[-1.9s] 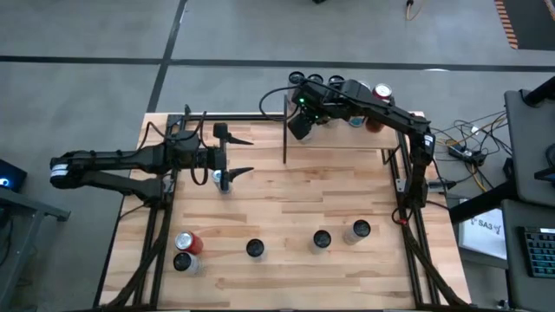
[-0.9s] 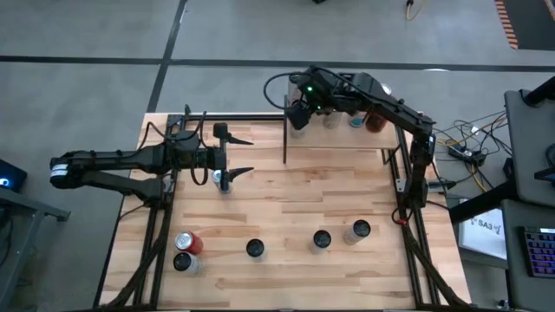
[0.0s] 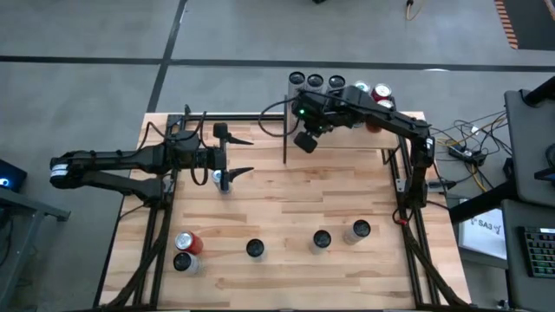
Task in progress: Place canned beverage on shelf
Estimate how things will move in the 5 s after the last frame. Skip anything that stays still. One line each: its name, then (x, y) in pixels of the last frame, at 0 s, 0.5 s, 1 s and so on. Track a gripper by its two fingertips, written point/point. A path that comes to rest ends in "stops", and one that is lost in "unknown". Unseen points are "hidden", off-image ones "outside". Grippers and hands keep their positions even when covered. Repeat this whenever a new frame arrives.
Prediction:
silver can with black top: (297, 117) (297, 110) stops
robot's left gripper: (253, 145)/(254, 167) (253, 145)/(253, 167) (253, 145)/(254, 167) (253, 145)/(254, 167) (255, 151)/(253, 173) (255, 151)/(253, 173) (255, 151)/(253, 173) (254, 147)/(254, 169) (253, 151)/(252, 173) (242, 164)/(243, 183) (214, 169)/(217, 186)
robot's right gripper: (310, 125)/(311, 125) (300, 117)/(300, 117) (300, 109)/(300, 109) (297, 115)/(297, 115) (281, 145)/(281, 145) (270, 173)/(270, 173) (275, 177)/(276, 177) (293, 178)/(293, 177) (294, 179)/(294, 178) stops

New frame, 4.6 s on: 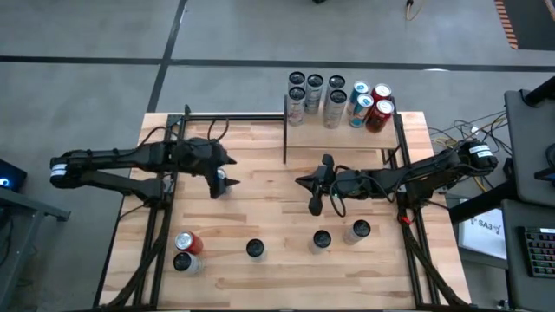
blue and silver can: (222, 181) (222, 181) (222, 181) (222, 181) (222, 181) (222, 181) (223, 178) (245, 169) (246, 179) stops
robot's left gripper: (236, 163)/(239, 181) (213, 167)/(217, 184) (218, 166)/(221, 184) (218, 161)/(222, 179) (218, 167)/(222, 184) (220, 169)/(224, 185) (222, 167)/(225, 179) (239, 160)/(244, 173) (241, 169)/(246, 182) stops
robot's right gripper: (295, 180)/(295, 180) (296, 181)/(296, 180) (296, 181)/(296, 180) (296, 181)/(296, 180) (296, 181)/(296, 181) (296, 181)/(296, 181) (295, 177)/(296, 177) (280, 177)/(280, 177) (264, 175)/(264, 175) (256, 185)/(260, 174) (250, 185)/(257, 168)

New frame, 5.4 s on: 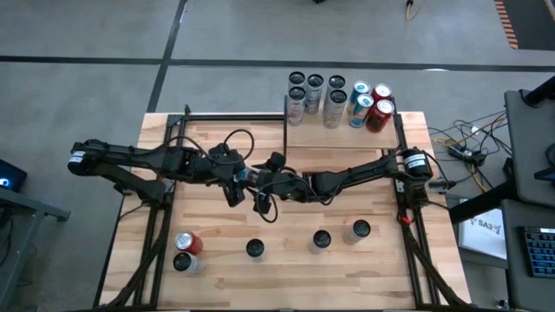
blue and silver can: (249, 178) (247, 177) (274, 165) (301, 153) (324, 143) (338, 141) (349, 136) (348, 134) (324, 169) (313, 180) (311, 181)
robot's left gripper: (247, 169)/(251, 181) (248, 166)/(252, 183) (244, 158)/(247, 177) (251, 161)/(251, 182) (250, 156)/(252, 177) (251, 161)/(252, 181) (252, 160)/(253, 180) (257, 162)/(258, 182) (272, 177)/(269, 198) (287, 183)/(285, 203) (301, 177)/(302, 196)
robot's right gripper: (245, 185)/(252, 166) (246, 182)/(251, 170) (265, 172)/(270, 161) (297, 159)/(304, 148) (316, 146)/(323, 136) (325, 148)/(333, 140) (339, 140)/(349, 135) (339, 136)/(350, 132) (310, 183)/(310, 170) (301, 191)/(301, 177) (300, 191)/(300, 176)

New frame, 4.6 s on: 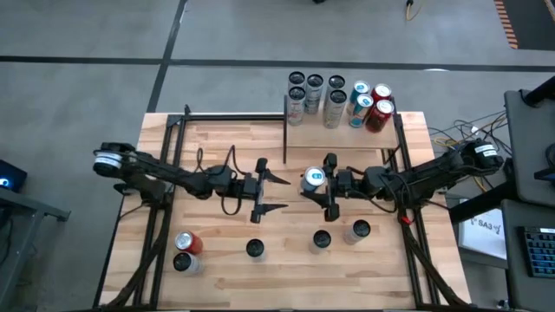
blue and silver can: (311, 181) (311, 181) (311, 181) (312, 182) (312, 182) (312, 180) (311, 177) (311, 176) (336, 156) (353, 141) (357, 136)
robot's left gripper: (290, 184)/(288, 204) (303, 176)/(304, 195) (313, 180)/(313, 198) (313, 181)/(313, 197) (312, 182)/(312, 198) (308, 179)/(310, 193) (308, 177)/(310, 192) (308, 177)/(310, 192) (308, 178)/(310, 196) (295, 166)/(297, 186) (251, 147)/(255, 167)
robot's right gripper: (300, 191)/(301, 177) (300, 190)/(300, 176) (300, 190)/(300, 176) (299, 191)/(300, 176) (299, 193)/(299, 175) (294, 188)/(297, 170) (298, 178)/(303, 162) (302, 177)/(307, 164) (320, 164)/(325, 150) (347, 133)/(355, 121) (350, 134)/(358, 124)

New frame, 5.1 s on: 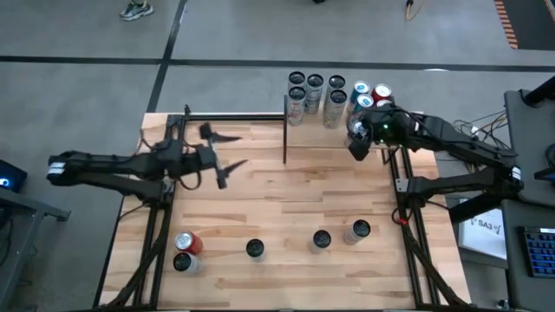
blue and silver can: (357, 135) (357, 126) stops
robot's left gripper: (242, 139)/(247, 159) (220, 133)/(228, 152) (202, 122)/(213, 140) (199, 121)/(211, 139) (201, 121)/(212, 139) (204, 121)/(216, 139) stops
robot's right gripper: (349, 133)/(357, 123) (348, 122)/(358, 115) (347, 119)/(357, 113) (347, 120)/(357, 113) (347, 120)/(357, 114) (347, 120)/(357, 114) (345, 123)/(358, 115) (342, 118)/(356, 110) stops

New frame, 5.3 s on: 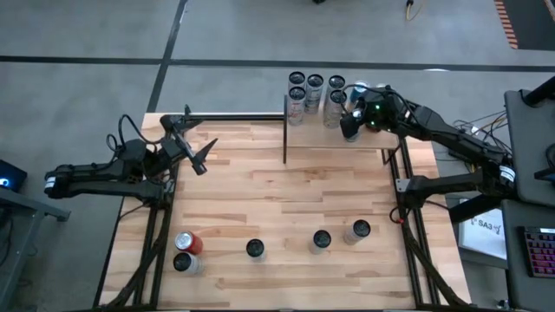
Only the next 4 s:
robot's right gripper: (341, 114)/(356, 105) (343, 105)/(357, 97) (347, 113)/(351, 111) (356, 116)/(356, 116) (358, 117)/(358, 117) (360, 116)/(360, 115) (358, 107)/(358, 107) (363, 104)/(363, 103) (364, 100)/(365, 100)

